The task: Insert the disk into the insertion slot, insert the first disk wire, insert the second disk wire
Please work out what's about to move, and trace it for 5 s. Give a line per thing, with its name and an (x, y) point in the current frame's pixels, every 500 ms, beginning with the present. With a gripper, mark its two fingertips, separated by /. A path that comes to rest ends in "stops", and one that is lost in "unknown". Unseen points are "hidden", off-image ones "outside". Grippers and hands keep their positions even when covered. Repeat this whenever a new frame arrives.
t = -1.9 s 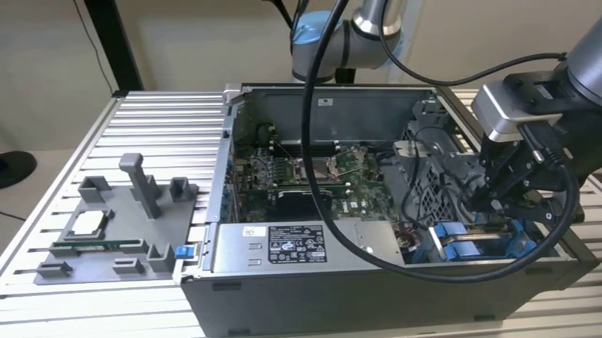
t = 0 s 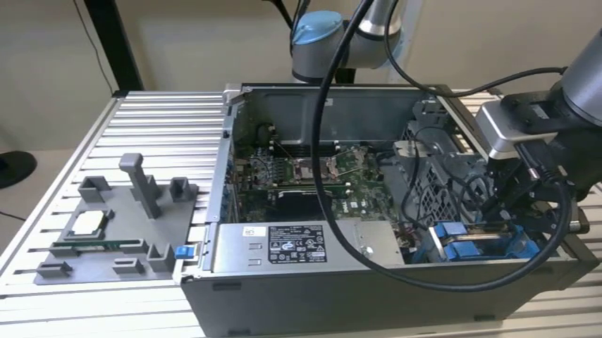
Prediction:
gripper: (490, 211)/(490, 211) (490, 212)/(490, 212) (489, 213)/(489, 213) (489, 213)/(489, 213) (488, 213)/(488, 213) (488, 213)/(488, 213) (486, 214)/(486, 214) (484, 215)/(484, 215) (483, 216)/(483, 216) stops

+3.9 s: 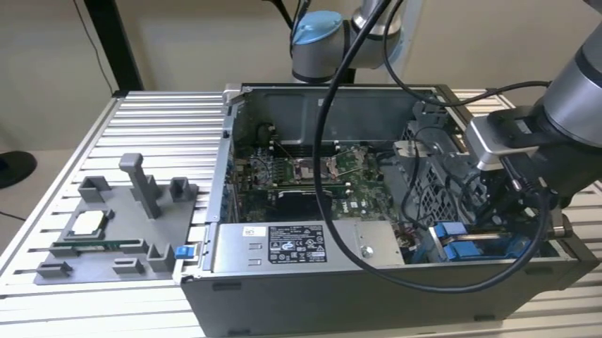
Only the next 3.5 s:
gripper: (483, 216)/(483, 216) (481, 218)/(481, 218) (480, 219)/(480, 219) (480, 219)/(480, 219) (471, 187)/(500, 247) (474, 182)/(504, 243) (482, 170)/(514, 232) (490, 157)/(525, 219)

